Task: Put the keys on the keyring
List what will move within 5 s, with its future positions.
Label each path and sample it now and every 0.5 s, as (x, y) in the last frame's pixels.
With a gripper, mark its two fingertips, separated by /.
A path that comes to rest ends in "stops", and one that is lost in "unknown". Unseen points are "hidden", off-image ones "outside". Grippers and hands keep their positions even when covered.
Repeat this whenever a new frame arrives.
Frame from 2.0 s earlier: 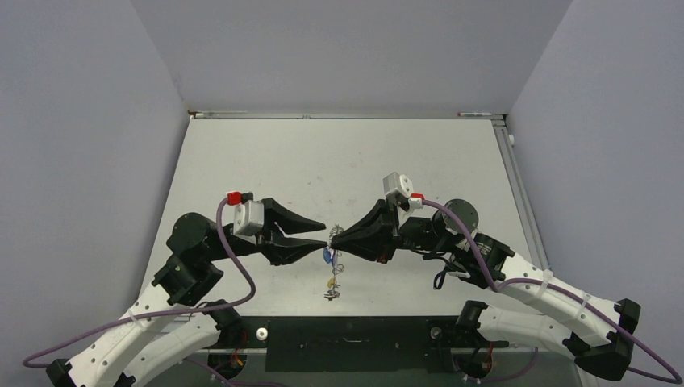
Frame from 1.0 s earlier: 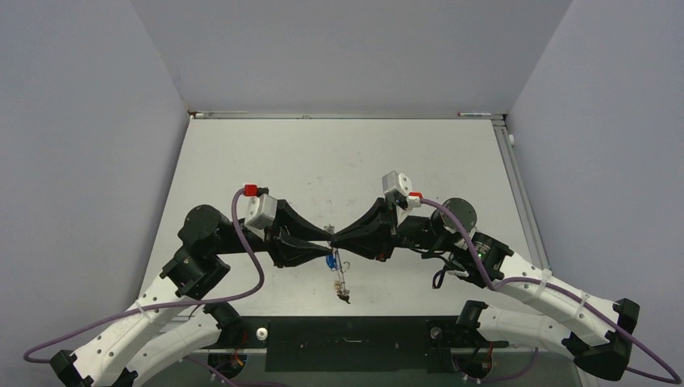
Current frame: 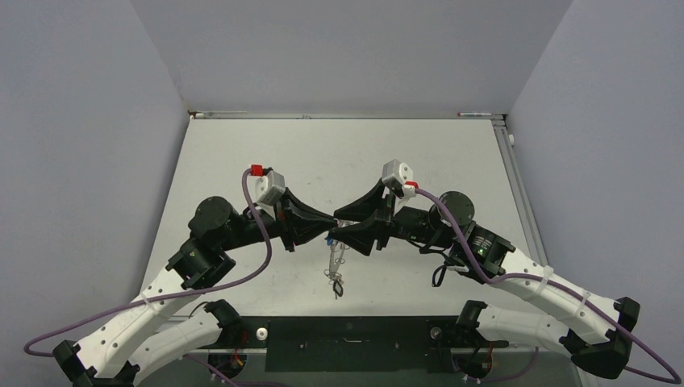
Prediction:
large metal keyring: (337, 253) (328, 226) (323, 223) (319, 221) (318, 221) (317, 221) (316, 221) (312, 218) (309, 217) stops
blue-tagged key: (330, 241) (325, 223) (318, 219) (314, 217) (315, 216) (315, 215) (315, 215) (310, 213) stops
yellow-tagged key: (338, 288) (329, 249) (337, 245) (340, 242) (340, 241) (341, 240) (340, 238) (337, 231) hidden hidden hidden
robot's left gripper: (337, 221)/(337, 221) (328, 209)/(328, 209) (318, 205)/(318, 205) (315, 202)/(315, 202) (315, 203)/(315, 203) (311, 201)/(311, 201) (308, 202)/(308, 202) (302, 200)/(302, 200) stops
robot's right gripper: (330, 230)/(334, 216) (362, 211)/(380, 194) (326, 249)/(344, 227) (321, 237)/(333, 224) (306, 254)/(320, 238) (307, 244)/(320, 232) (301, 241)/(311, 232) (297, 232)/(306, 224) (296, 228)/(305, 220) (294, 220)/(301, 214) (302, 212)/(303, 212)

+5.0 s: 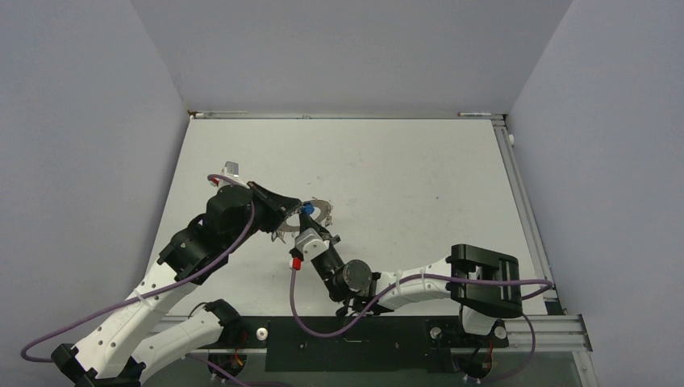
large metal keyring: (303, 216) (304, 217) (307, 218) (306, 220) (319, 233) (318, 235) (325, 246) (328, 251) stops
blue-tagged key: (308, 208) (310, 204) (308, 210) (308, 218) (314, 230) (311, 233) (313, 240) (313, 243) stops
yellow-tagged key: hidden hidden hidden (324, 236) (339, 257) (337, 257) (338, 274) (334, 280) (341, 276) (339, 279) (333, 280)
robot's left gripper: (298, 201)/(298, 201) (300, 203)/(300, 203) (302, 203)/(302, 203) (303, 204)/(303, 204) (315, 214)/(315, 214) (313, 219)/(313, 219) (316, 225)/(316, 225) stops
robot's right gripper: (302, 213)/(303, 212) (313, 207)/(313, 207) (315, 213)/(315, 212) (319, 226)/(333, 212) (324, 241)/(332, 220) (340, 230)/(342, 214) (331, 231)/(330, 219) (324, 224)/(324, 216) (321, 224)/(320, 219) (321, 229)/(320, 222) (322, 232)/(321, 225)

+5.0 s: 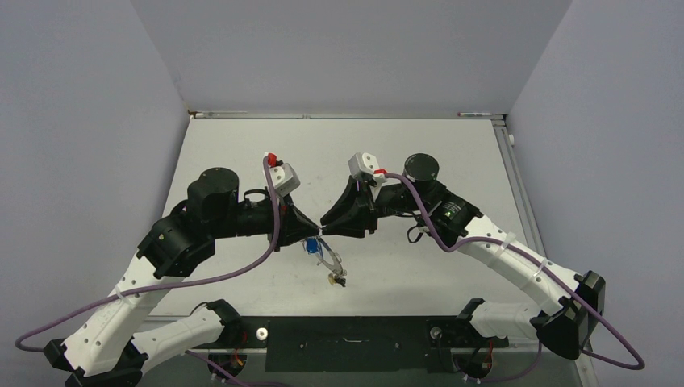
large metal keyring: (327, 252) (321, 243) (324, 249) (320, 251) (322, 251) (323, 249) (324, 248) (323, 247) (328, 244) (330, 240) (338, 236)
blue-tagged key: (312, 246) (309, 240) (309, 239) (307, 242) (309, 242) (310, 242) (311, 241) (312, 240) (317, 236) (323, 228) (327, 227)
robot's left gripper: (319, 230)/(319, 230) (317, 225)/(317, 225) (316, 226)/(316, 226) (316, 227)/(316, 227) (316, 226)/(316, 226) (317, 227)/(317, 227) (318, 227)/(318, 227) (319, 228)/(319, 228) (322, 222)/(323, 226) (313, 212)/(321, 233) (313, 216)/(319, 235)
robot's right gripper: (322, 232)/(321, 225) (333, 235)/(331, 227) (326, 233)/(324, 225) (318, 233)/(316, 227) (319, 234)/(318, 223) (327, 226)/(326, 214) (318, 232)/(317, 226) (319, 232)/(319, 231) (327, 225)/(327, 225) (334, 220)/(334, 220) (341, 217)/(341, 217)

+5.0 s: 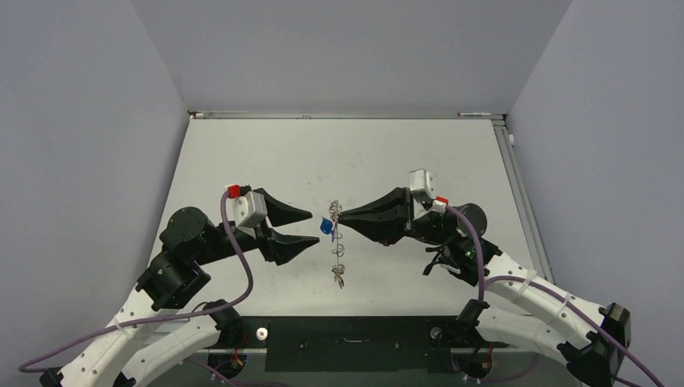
large metal keyring: (338, 236) (340, 237) (342, 237) (344, 238) (342, 233) (337, 236) (345, 235) (338, 242) (333, 246) stops
yellow-tagged key: (339, 277) (342, 276) (345, 276) (345, 280) (354, 271) (331, 279) (364, 270) (351, 276) (343, 284) (322, 283) (337, 279)
robot's left gripper: (313, 217)/(318, 236) (320, 213)/(326, 235) (331, 225)/(331, 226) (334, 230)/(334, 230) (335, 229)/(335, 229) (321, 217)/(328, 236) (312, 216)/(315, 229) (330, 218)/(332, 228) (332, 225)/(332, 225) stops

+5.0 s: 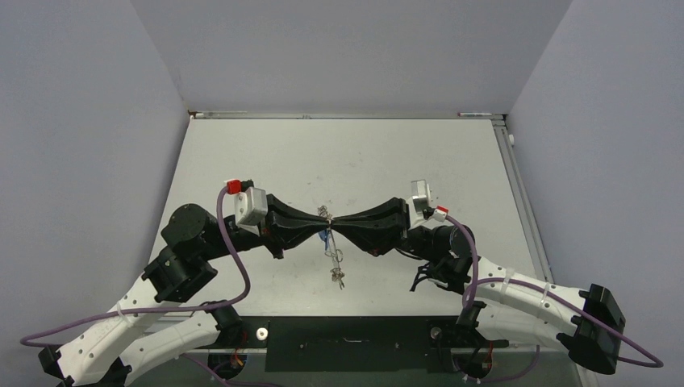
large metal keyring: (331, 243) (337, 241) (330, 246) (330, 251) (327, 253) (325, 265) (322, 289) (322, 292) (322, 292) (325, 296) (327, 297)
blue-tagged key: (324, 237) (329, 236) (322, 236) (322, 245) (320, 248) (318, 264) (314, 295) (313, 298) (313, 299) (317, 302) (317, 304)
yellow-tagged key: (339, 279) (348, 276) (336, 283) (334, 288) (330, 289) (330, 294) (331, 302) (331, 303) (332, 303) (336, 305) (337, 306)
robot's left gripper: (330, 222)/(330, 222) (333, 222)/(333, 222) (330, 225)/(330, 225) (330, 234)/(330, 234) (330, 235)/(330, 235) (331, 233)/(331, 233) (325, 223)/(325, 223) (249, 196)/(282, 203) (210, 198)/(246, 193) stops
robot's right gripper: (333, 223)/(333, 222) (332, 225)/(334, 218) (328, 225)/(328, 225) (329, 237)/(330, 225) (330, 236)/(331, 228) (328, 237)/(328, 236) (338, 235)/(342, 222) (308, 295)/(310, 281) (295, 286)/(292, 271) (305, 293)/(301, 285) (298, 295)/(293, 285)

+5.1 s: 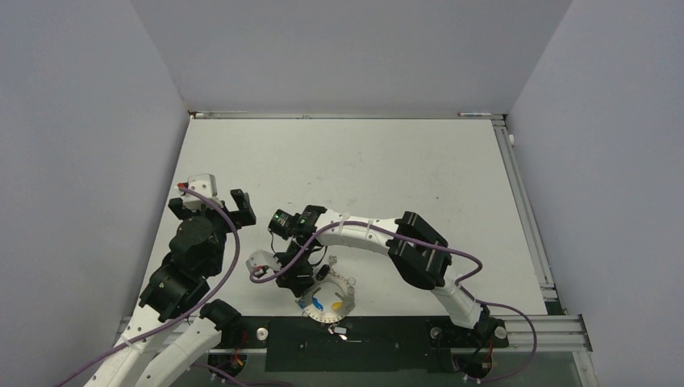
large metal keyring: (327, 297) (328, 297) (329, 298) (327, 298) (317, 295) (307, 284) (346, 264) (343, 256) (352, 255) stops
blue-tagged key: (317, 304) (317, 304) (318, 305) (313, 304) (289, 295) (301, 281) (331, 258) (338, 244) (341, 244) stops
yellow-tagged key: (337, 306) (337, 306) (338, 306) (338, 307) hidden (302, 310) (371, 293) (326, 285) (352, 293) (357, 293) (363, 290)
robot's left gripper: (210, 199)/(246, 194) (211, 199)/(247, 194) (210, 199)/(246, 194) (210, 200)/(247, 195) (211, 200)/(248, 196) (226, 197)/(261, 201) (272, 201)/(297, 229) (306, 218)/(313, 246) (329, 229)/(330, 244) (342, 235)/(342, 245) (343, 241)/(343, 241)
robot's right gripper: (296, 296)/(291, 286) (300, 302)/(297, 298) (300, 305)/(298, 301) (301, 304)/(301, 304) (294, 288)/(294, 288) (307, 272)/(307, 271) (336, 250)/(337, 250) (353, 237)/(353, 237) stops

